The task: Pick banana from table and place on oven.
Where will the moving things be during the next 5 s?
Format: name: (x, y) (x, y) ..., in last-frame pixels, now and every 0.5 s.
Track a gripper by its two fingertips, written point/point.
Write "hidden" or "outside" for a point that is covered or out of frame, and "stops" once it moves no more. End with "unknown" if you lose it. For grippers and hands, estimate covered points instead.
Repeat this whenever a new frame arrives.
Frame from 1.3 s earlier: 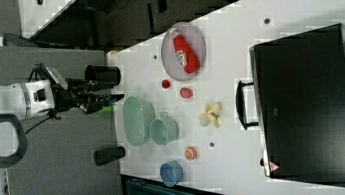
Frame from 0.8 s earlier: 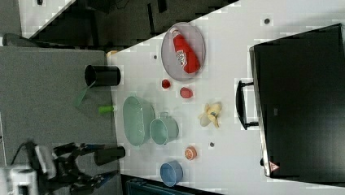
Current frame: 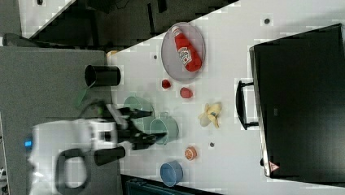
peeled toy banana: (211, 114) (211, 114) (211, 114) (211, 114) (210, 112) (204, 110) (161, 108) (157, 107) (188, 106) (234, 108) (280, 115)
black two-finger gripper: (153, 113)/(167, 134) (175, 111)/(188, 128) (191, 109)/(204, 125) (202, 109)/(214, 124) (203, 109)/(211, 119) (199, 108)/(204, 114) (154, 107)/(161, 113) (148, 105)/(157, 112) (178, 103)/(187, 111) (224, 105)/(233, 114) (270, 112)/(280, 120)

